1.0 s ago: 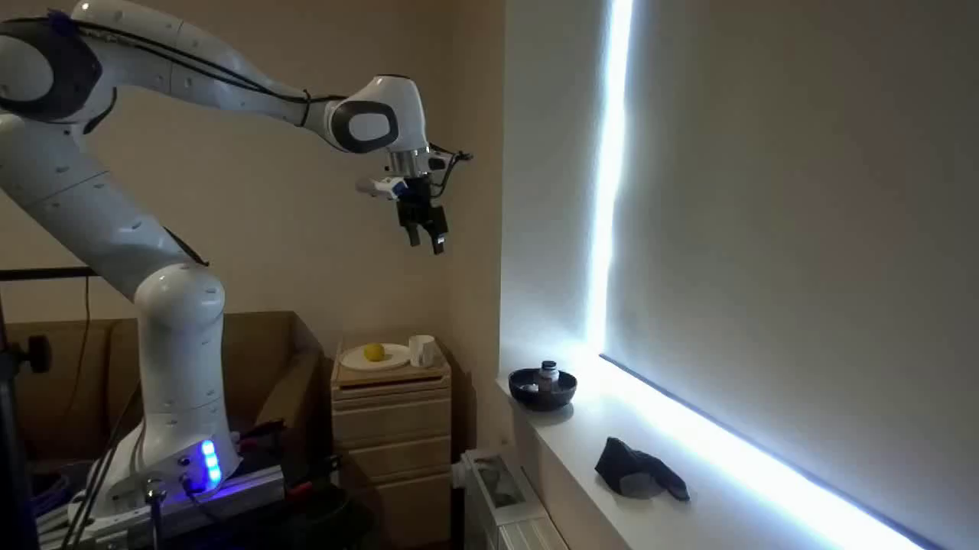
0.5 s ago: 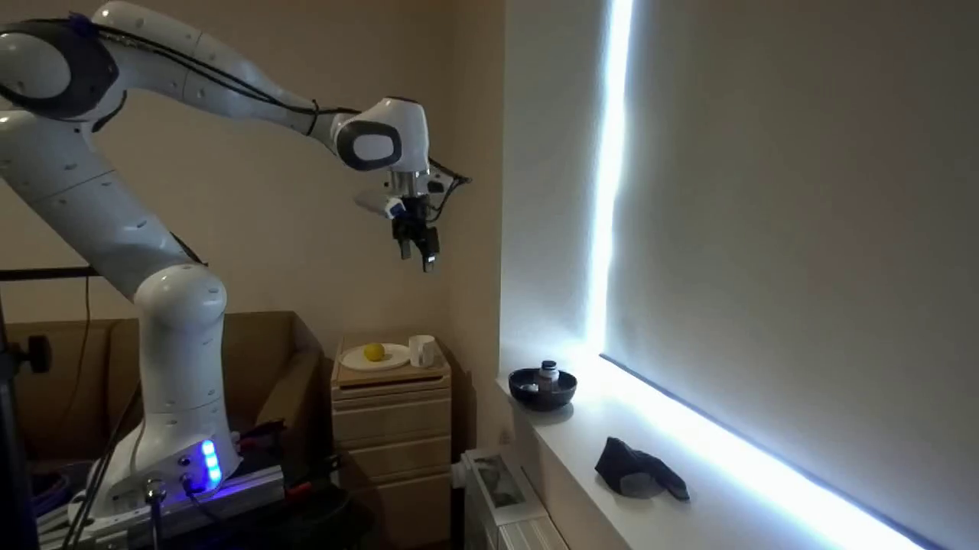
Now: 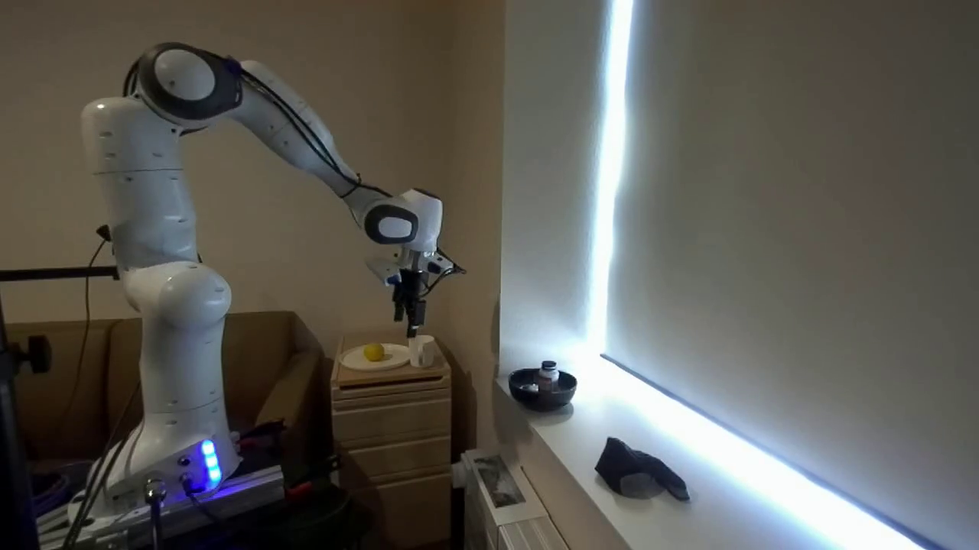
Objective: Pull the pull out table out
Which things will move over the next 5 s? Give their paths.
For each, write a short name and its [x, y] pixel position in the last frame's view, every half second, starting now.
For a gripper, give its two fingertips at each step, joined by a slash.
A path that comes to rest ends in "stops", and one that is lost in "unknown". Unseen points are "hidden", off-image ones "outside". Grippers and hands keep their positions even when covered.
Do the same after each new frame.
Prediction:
gripper: [412, 336]/[399, 322] [415, 337]/[402, 324] [405, 347]/[397, 332] [389, 374]/[383, 360] [389, 375]/[381, 361] [395, 396]/[387, 382] [397, 400]/[389, 386] stops

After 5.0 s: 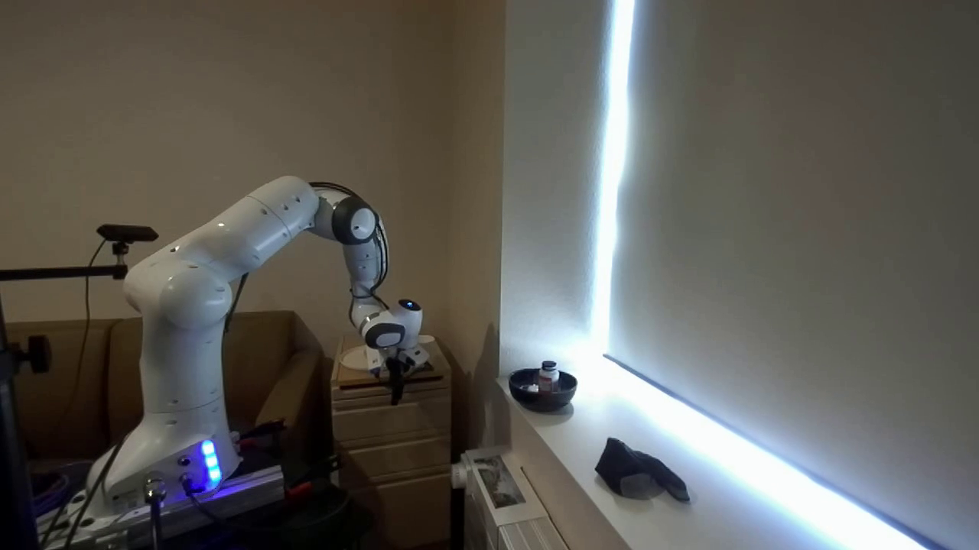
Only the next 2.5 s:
wooden pull-out table: [390, 376] [390, 376] [390, 377] [392, 384] [393, 393] [394, 407]
gripper: [395, 404]/[392, 386] [395, 405]/[393, 387] [400, 402]/[394, 388] [399, 406]/[394, 393] [397, 417]/[396, 405] [397, 432]/[398, 421]

